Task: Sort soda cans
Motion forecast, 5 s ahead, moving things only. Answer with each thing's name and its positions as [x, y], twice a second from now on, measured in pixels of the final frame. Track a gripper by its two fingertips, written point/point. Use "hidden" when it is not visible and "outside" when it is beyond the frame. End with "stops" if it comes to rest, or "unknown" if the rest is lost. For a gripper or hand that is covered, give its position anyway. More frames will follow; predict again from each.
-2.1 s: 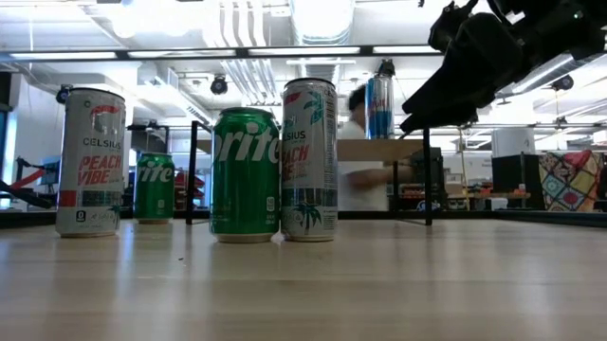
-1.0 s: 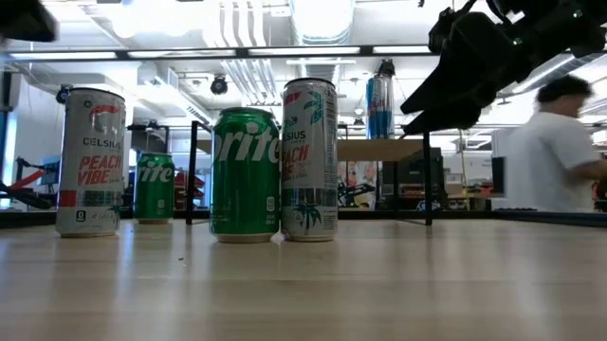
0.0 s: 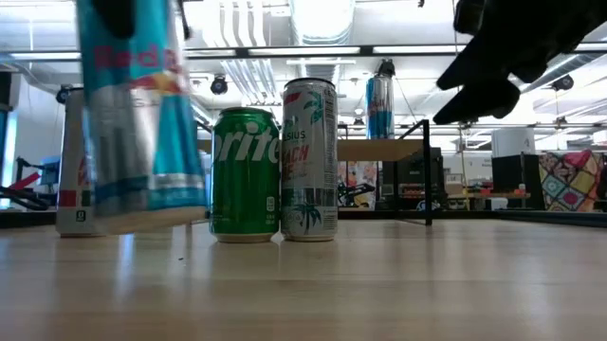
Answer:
light blue Red Bull can: [140, 99] [287, 81] [368, 80] [384, 62] [397, 54] [395, 70] [400, 62] [399, 50] [373, 20] [358, 6] [360, 17]
robot's left gripper: [157, 81]/[130, 38] [301, 51]/[289, 16] [358, 60]/[359, 37] [360, 46]/[361, 25] [376, 30]/[371, 2] [371, 58]/[372, 26] [330, 53]/[338, 28] [318, 34]/outside [345, 32]/outside [352, 37]/[366, 11] [349, 53]/[363, 30]
robot's right gripper: [438, 87]/[434, 121] [466, 75]/[453, 112] [452, 66]/[423, 111] [427, 38]/[389, 92] [393, 50]/[359, 104] [380, 82]/[361, 115] [372, 139]/[360, 160] [391, 23]/[377, 56] outside outside outside/[337, 10]

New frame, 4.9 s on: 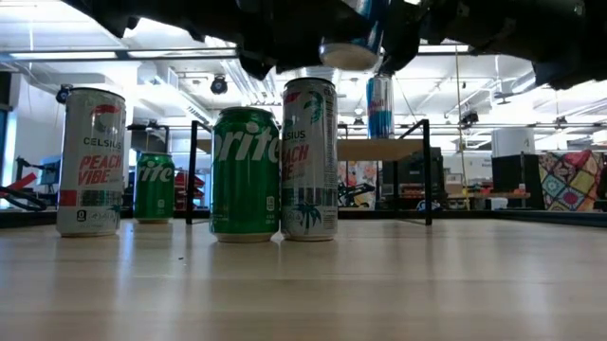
light blue Red Bull can: [358, 15] [372, 25] [374, 26] [379, 28] [381, 12] [380, 2] [382, 7] [388, 34] [390, 77] [385, 102] [385, 102]
robot's left gripper: [349, 51]/[363, 28] [346, 59]/[361, 40] [346, 63]/[361, 46] [351, 68]/[367, 53] [358, 32]/[376, 9] [358, 23]/outside [357, 35]/[376, 12] [329, 36]/[353, 19] [327, 44]/[352, 31] [325, 57]/[349, 46] [322, 52]/[346, 40]
robot's right gripper: outside outside/[356, 14] outside/[358, 9] outside outside outside outside outside/[390, 9] [380, 62]/[385, 72] [370, 82]/[376, 92] [376, 72]/[385, 85]

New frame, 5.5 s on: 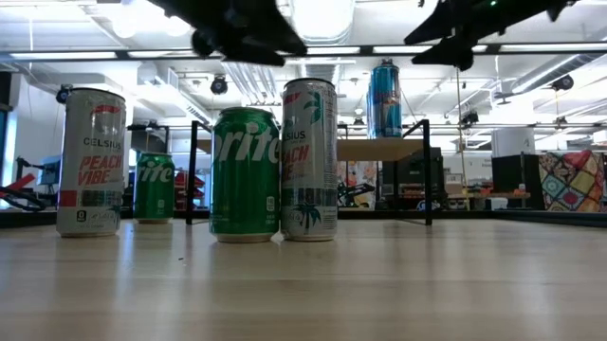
white Celsius can: [309, 160] [309, 160] [309, 160] [308, 161] [307, 161] [307, 161] [308, 161] [309, 161] [310, 162] [315, 143] [325, 95]
robot's left gripper: [281, 62]/[302, 52] [265, 70]/[276, 58] [299, 92]/[310, 75] [303, 103]/[316, 86] [303, 86]/[315, 63] [309, 99]/[314, 85] [308, 96]/[311, 85] [306, 106]/[299, 102] [312, 108]/[298, 97] [326, 139]/[319, 132] [326, 118]/[331, 111]
robot's right gripper: [405, 42]/[410, 59] [421, 28]/[415, 50] [420, 37]/[414, 57] [416, 53]/[410, 70] [432, 35]/[419, 59] [437, 39]/[424, 66] [429, 41]/[417, 69] [397, 50]/[388, 78] [389, 42]/[380, 71] [390, 43]/[381, 72] [407, 32]/[396, 63]

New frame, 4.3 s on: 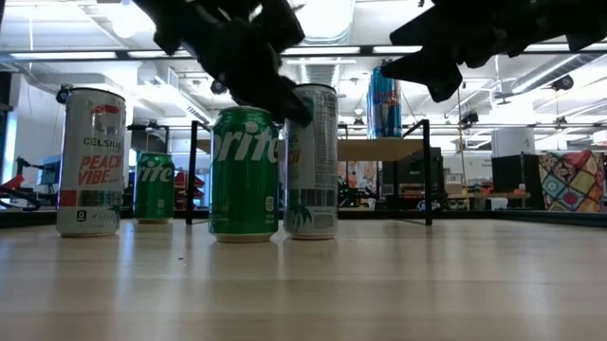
white Celsius can: [311, 162] [321, 114] [331, 66] [337, 66] [340, 96] [341, 109] stops
robot's left gripper: [317, 133]/[307, 124] [322, 134]/[323, 129] [337, 54]/[347, 43] [319, 53]/[331, 44] [331, 90]/[342, 84] [342, 103]/[351, 97] [339, 97]/[352, 89] [313, 73]/[326, 61] [260, 56]/[268, 37] [163, 51]/[162, 29] [135, 102]/[137, 85]
robot's right gripper: [388, 40]/[380, 69] [397, 45]/[388, 75] [423, 48]/[413, 75] [442, 60]/[430, 84] [441, 53]/[431, 79] [448, 64]/[437, 89] [448, 64]/[438, 91] [444, 66]/[436, 90] [444, 67]/[436, 91] [439, 51]/[431, 79] [444, 68]/[437, 92]

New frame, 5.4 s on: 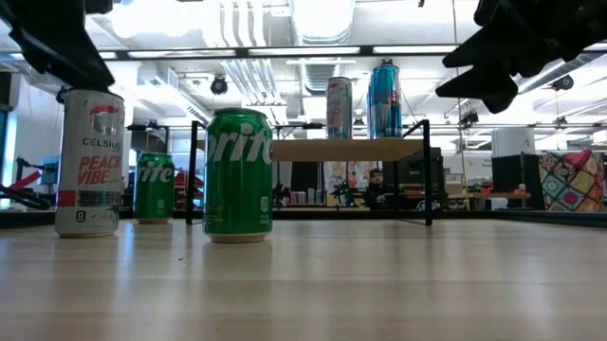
white Celsius can: [90, 163] [90, 163] [107, 142] [232, 62] [303, 60] [315, 76] [328, 92] [336, 100] stops
robot's left gripper: [113, 101]/[112, 85] [102, 130]/[101, 123] [118, 109]/[118, 101] [233, 43]/[236, 32] [299, 40]/[301, 32] [327, 57]/[330, 51] [333, 79]/[335, 73] [336, 87]/[339, 79] [333, 93]/[338, 87] [332, 84]/[339, 78] [323, 68]/[330, 62]
robot's right gripper: [443, 64]/[436, 91] [443, 66]/[437, 92] [443, 65]/[436, 90] [440, 56]/[433, 82] [439, 87]/[438, 104] [439, 88]/[438, 105] [441, 93]/[440, 110] [441, 97]/[441, 113] [446, 109]/[446, 125] stops

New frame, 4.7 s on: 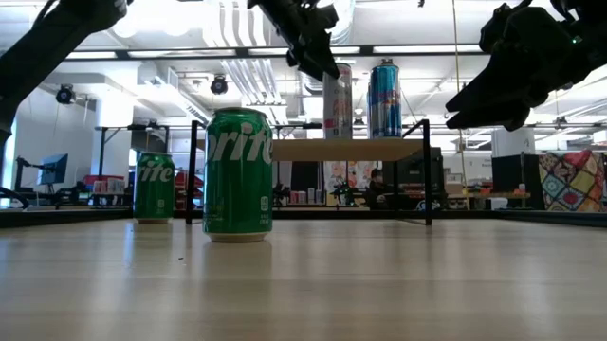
robot's left gripper: [329, 81]/[336, 76] [311, 72]/[317, 65] [307, 114]/[314, 111] [319, 124]/[326, 121] [302, 117]/[308, 115] [233, 88]/[239, 81] [158, 83]/[152, 64] [111, 103]/[97, 84] [153, 81]/[142, 69] [84, 122]/[69, 109] [87, 114]/[70, 100]
robot's right gripper: [446, 109]/[446, 125] [447, 109]/[446, 125] [455, 105]/[452, 123] [454, 105]/[451, 123] [454, 105]/[451, 123] [458, 86]/[453, 107] [462, 39]/[448, 73] [447, 62]/[438, 87] [419, 88]/[417, 110] [421, 45]/[419, 71] [428, 37]/[426, 63]

